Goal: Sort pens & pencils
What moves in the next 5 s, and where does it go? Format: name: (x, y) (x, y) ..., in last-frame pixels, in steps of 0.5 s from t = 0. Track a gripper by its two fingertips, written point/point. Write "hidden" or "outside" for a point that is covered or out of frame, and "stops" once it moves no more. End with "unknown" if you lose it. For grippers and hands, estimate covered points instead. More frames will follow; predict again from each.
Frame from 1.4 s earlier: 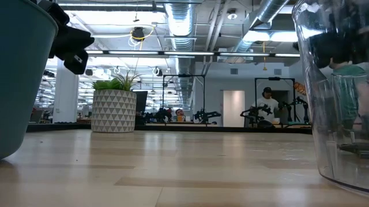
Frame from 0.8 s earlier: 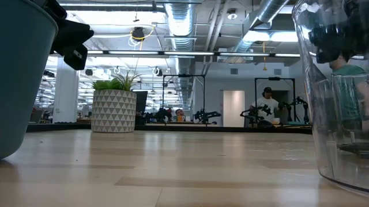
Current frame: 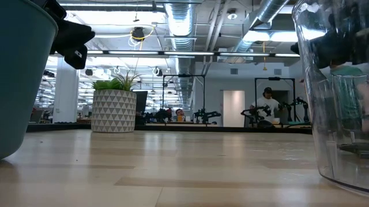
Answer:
robot's left gripper: (94, 35)/(92, 32) (93, 42)/(91, 39) (93, 44)/(91, 42) (91, 56)/(89, 54) (90, 73)/(88, 71) (90, 73)/(88, 71) (99, 75)/(99, 74) (93, 75)/(91, 74) stops

